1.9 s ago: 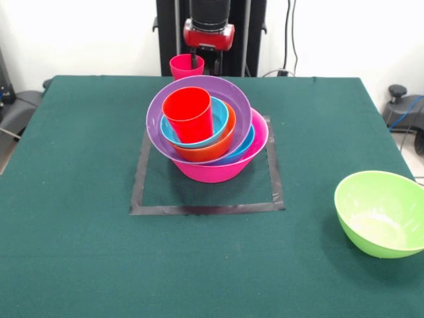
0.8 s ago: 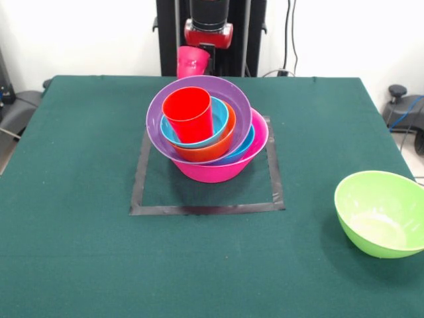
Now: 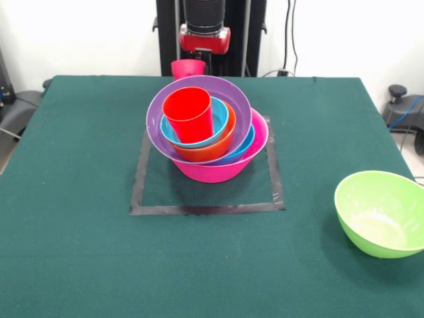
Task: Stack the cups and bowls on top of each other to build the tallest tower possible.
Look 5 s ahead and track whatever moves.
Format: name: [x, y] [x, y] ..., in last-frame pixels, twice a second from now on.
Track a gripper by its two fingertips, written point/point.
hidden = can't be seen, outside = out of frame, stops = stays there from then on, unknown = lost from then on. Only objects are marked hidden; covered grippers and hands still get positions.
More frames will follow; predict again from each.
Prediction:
pink cup: [189, 77] [184, 78] [172, 67] [155, 45] hidden hidden [179, 46] [222, 81] [244, 69] [239, 50] [230, 47]
red cup: [189, 115] [189, 115] [189, 115] [189, 115] [189, 115] [189, 115] [188, 123] [201, 130] [214, 127] [209, 125] [214, 125]
small light blue bowl: [195, 124] [195, 124] [195, 124] [195, 124] [195, 124] [195, 124] [194, 130] [202, 134] [209, 125] [207, 122] [207, 122]
orange bowl: [200, 131] [200, 131] [200, 131] [200, 131] [200, 131] [200, 131] [200, 135] [205, 137] [209, 128] [206, 124] [206, 124]
purple bowl: [199, 120] [199, 120] [199, 120] [199, 120] [199, 120] [199, 120] [198, 125] [203, 127] [206, 119] [204, 115] [203, 115]
gripper: [206, 77]/[206, 77] [202, 77]/[202, 77] [192, 65]/[192, 65] [176, 43]/[176, 43] outside outside [205, 51]/[205, 51] [250, 85]/[250, 85] [274, 68]/[274, 68] [264, 43]/[264, 43] [258, 42]/[258, 42]

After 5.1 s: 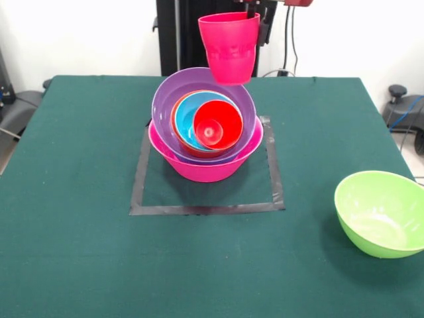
pink cup: [229, 47] [228, 62] [214, 82] [210, 89] [213, 93] [207, 78] [203, 74] [202, 88] [202, 103] [204, 99] [204, 106]
red cup: [217, 125] [213, 125] [212, 126] [211, 124] [212, 121] [208, 107] [204, 100] [201, 108] [200, 117] stops
small light blue bowl: [208, 122] [207, 122] [207, 122] [207, 123] [207, 123] [207, 119] [202, 117] [195, 123] [194, 134] [198, 133] [201, 134]
orange bowl: [207, 124] [205, 124] [205, 124] [205, 124] [205, 124] [205, 125] [202, 124] [198, 127] [197, 132] [200, 130] [201, 130]
gripper: [258, 42]/[258, 42] [256, 56]/[256, 56] [240, 77]/[240, 77] [234, 85]/[234, 85] [236, 88]/[236, 88] [232, 84]/[232, 84] [226, 62]/[226, 62] [225, 84]/[225, 84] [226, 105]/[226, 105] [226, 99]/[226, 99] [241, 90]/[224, 88]

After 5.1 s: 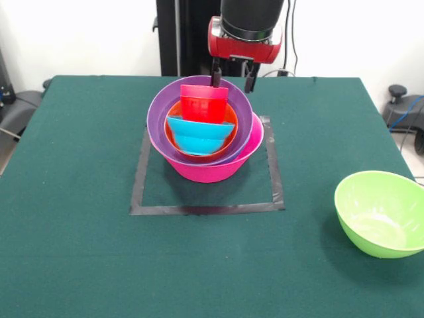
gripper: [245, 91]/[221, 87] [248, 88]/[223, 84] [264, 37]/[239, 32] outside [371, 64]/[341, 60] [361, 143]/[333, 139] [345, 161]/[319, 156] [364, 169]/[336, 163] [376, 178]/[346, 171] [362, 203]/[334, 196] [350, 214]/[324, 207]

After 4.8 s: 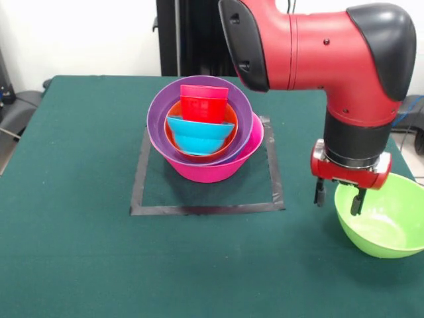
green bowl: [384, 214] [385, 214] [387, 214] [394, 212] [398, 202] [391, 160] [401, 90] [389, 19] [279, 2] hidden hidden
gripper: [351, 213]/[325, 206] [352, 217]/[327, 210] [351, 215]/[343, 213] [358, 213]/[358, 213] [354, 191]/[354, 191] [347, 150]/[347, 150] [363, 86]/[363, 86] outside outside outside outside

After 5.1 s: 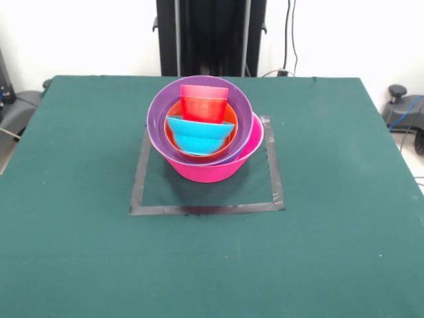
pink cup: [203, 109] [203, 109] [203, 109] [203, 109] [203, 109] [203, 109] [202, 109] [199, 109] [205, 109] [211, 109] [216, 109]
green bowl: hidden [197, 1] [180, 3] [170, 15] [182, 27] [183, 35] [183, 44] [192, 53] [202, 55] [215, 57] [226, 55]
red cup: [202, 119] [202, 119] [202, 119] [202, 119] [202, 119] [202, 119] [201, 119] [200, 119] [205, 119] [210, 119] [214, 119]
small light blue bowl: [200, 134] [200, 134] [200, 134] [200, 134] [200, 134] [200, 134] [200, 135] [199, 136] [203, 136] [206, 136] [209, 135]
orange bowl: [201, 131] [201, 131] [201, 131] [201, 131] [201, 131] [201, 131] [200, 131] [199, 131] [203, 131] [207, 130] [210, 129]
purple bowl: [199, 121] [199, 121] [199, 121] [199, 121] [199, 121] [199, 121] [199, 121] [200, 121] [204, 122] [208, 122] [211, 121]
gripper: outside outside outside [142, 10]/[142, 10] [154, 29]/[154, 29] [157, 38]/[157, 38] [154, 49]/[154, 49] [162, 61]/[162, 61] [168, 64]/[168, 64] [180, 65]/[180, 65] [196, 64]/[196, 64]

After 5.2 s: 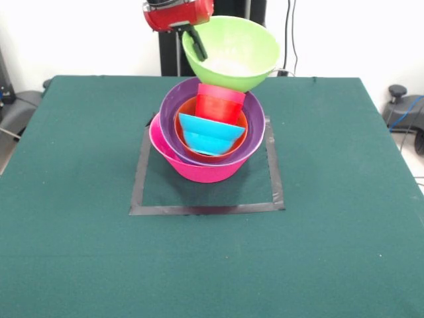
pink cup: [217, 109] [210, 109] [208, 111] [208, 114] [212, 118] [212, 119] [207, 118] [202, 117] [205, 113] [208, 115] [208, 120]
green bowl: [231, 54] [219, 45] [207, 47] [207, 54] [213, 59] [216, 59] [212, 55] [201, 52] [205, 46] [208, 49] [213, 58]
red cup: [215, 119] [209, 119] [207, 121] [207, 124] [212, 128] [211, 129] [206, 128] [201, 127] [204, 123] [206, 125] [207, 129]
small light blue bowl: [210, 134] [205, 136] [204, 137] [205, 140] [209, 144] [207, 143] [202, 140] stops
orange bowl: [211, 129] [206, 130] [204, 131] [204, 131] [208, 134] [207, 134] [203, 132] stops
gripper: [202, 59]/[202, 59] [193, 50]/[193, 50] [177, 54]/[177, 54] [177, 70]/[177, 70] [182, 75]/[182, 75] [186, 73]/[186, 73] [180, 63]/[180, 63] [171, 54]/[171, 54] [175, 47]/[175, 47] [179, 53]/[179, 53] [184, 61]/[184, 61]

